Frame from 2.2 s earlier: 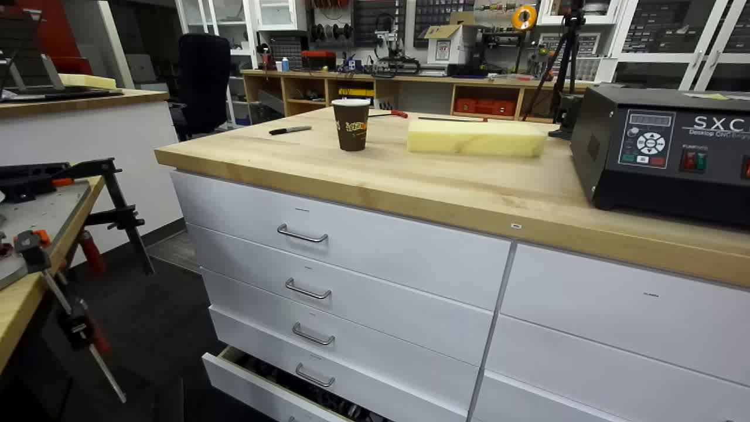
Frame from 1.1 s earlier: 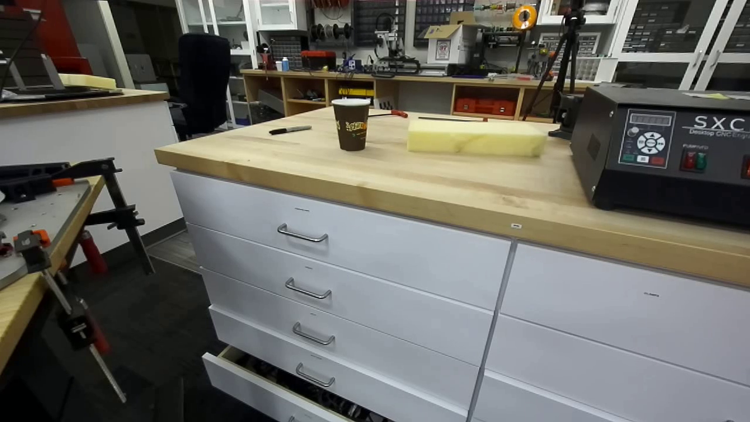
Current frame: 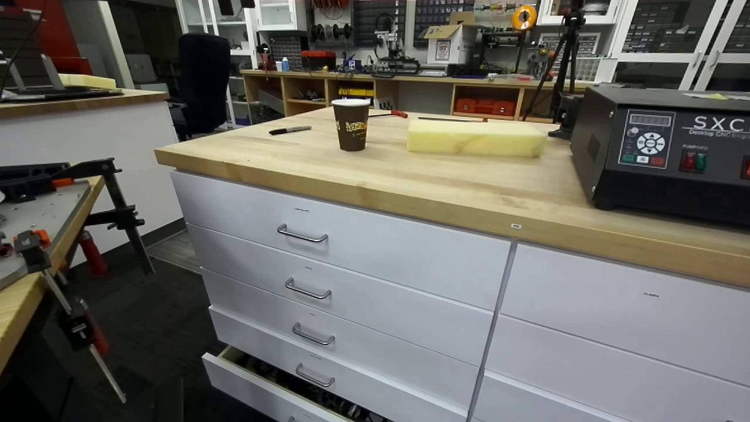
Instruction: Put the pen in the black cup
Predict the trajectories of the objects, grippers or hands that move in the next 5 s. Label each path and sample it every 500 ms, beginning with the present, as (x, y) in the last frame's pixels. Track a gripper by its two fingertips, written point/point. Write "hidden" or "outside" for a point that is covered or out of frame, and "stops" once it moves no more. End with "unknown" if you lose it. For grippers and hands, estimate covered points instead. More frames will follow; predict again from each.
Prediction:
gripper: (248, 7)/(229, 14) (288, 37)/(263, 36) (284, 60)/(258, 54) (274, 83)/(249, 79) (287, 104)/(263, 103) (303, 112)/(282, 111) (303, 116)/(283, 115) (295, 122)/(276, 119) (290, 123)/(271, 120) (289, 127)/(273, 124) (288, 129)/(273, 126)

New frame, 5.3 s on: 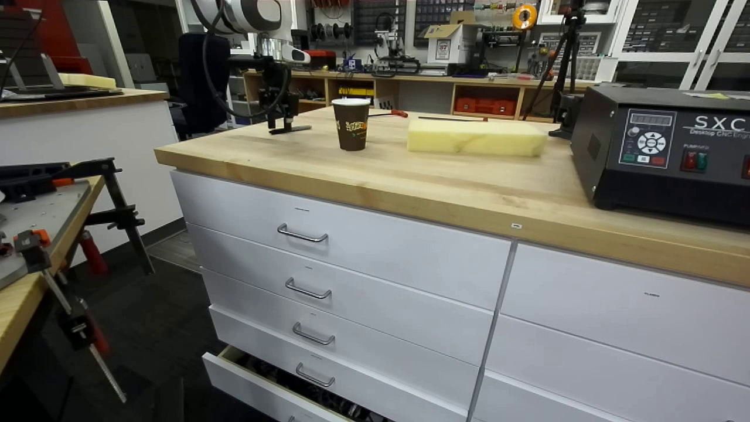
grey pen with black cap: (289, 130) (291, 129) (292, 127) (298, 120) (308, 106) (320, 91) (334, 77) (339, 70) (340, 67) (338, 69) (334, 72)
gripper: (288, 132)/(273, 129) (283, 133)/(278, 132) (284, 132)/(281, 132) (292, 126)/(288, 125) (301, 110)/(297, 110) (315, 94)/(312, 94) (332, 81)/(329, 81) (335, 74)/(331, 75) (336, 67)/(332, 69) (327, 69)/(324, 71) (322, 72)/(318, 73)

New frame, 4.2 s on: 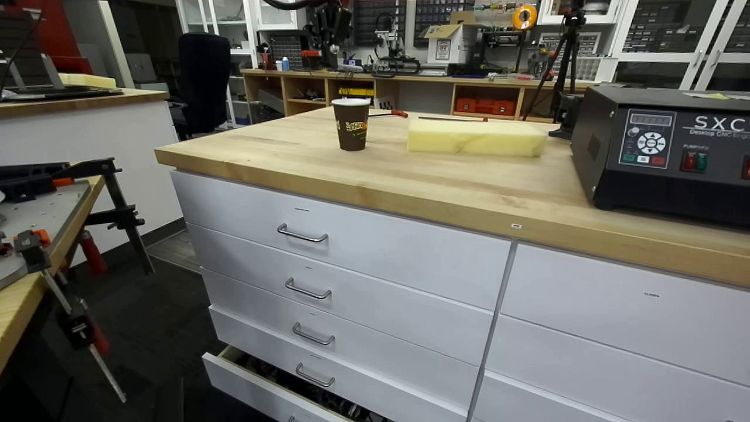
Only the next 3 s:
grey pen with black cap: (340, 67) (336, 70) (333, 74) (331, 81) (329, 90) (336, 98) (349, 109)
gripper: (333, 68)/(329, 69) (325, 69)/(321, 71) (320, 73)/(316, 75) (317, 78)/(313, 79) (318, 90)/(314, 92) (326, 89)/(320, 91) (357, 76)/(340, 83)

